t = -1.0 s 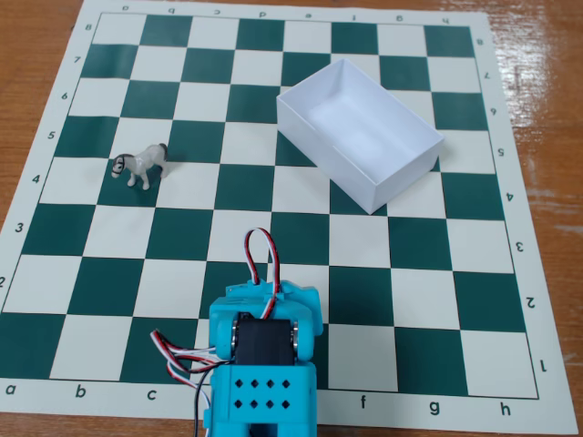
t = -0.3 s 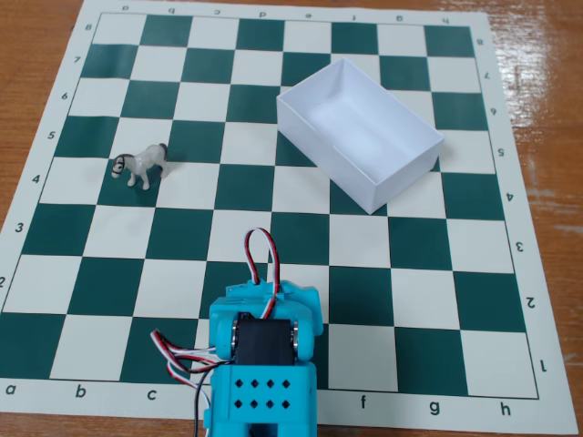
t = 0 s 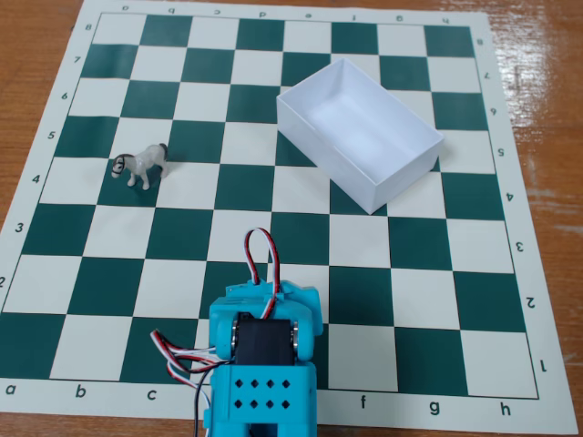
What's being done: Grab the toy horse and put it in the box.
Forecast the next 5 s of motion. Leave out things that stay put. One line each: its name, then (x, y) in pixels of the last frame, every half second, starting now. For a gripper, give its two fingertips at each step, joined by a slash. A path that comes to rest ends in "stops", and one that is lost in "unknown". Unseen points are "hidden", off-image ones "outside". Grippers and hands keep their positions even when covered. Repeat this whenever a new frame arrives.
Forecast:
white toy horse: (142, 165) (142, 165) (142, 165) (142, 165) (143, 166) (146, 168) (148, 170) (152, 115) hidden hidden hidden
gripper: outside outside outside/(269, 423) (233, 335)/(254, 297) (202, 287)/(223, 263) (197, 276)/(221, 257) (197, 283)/(212, 274) (193, 273)/(195, 272) (239, 238)/(240, 233) (324, 198)/(326, 194) (329, 196)/(333, 183)

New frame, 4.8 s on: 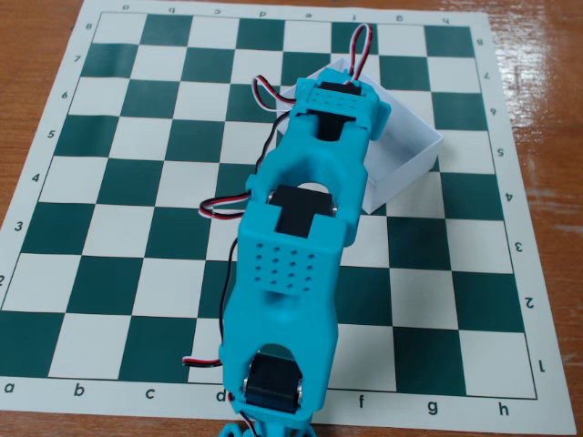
gripper: (326, 207)/(327, 204) (332, 187)/(343, 158) (283, 367)/(283, 367) outside outside outside outside stops

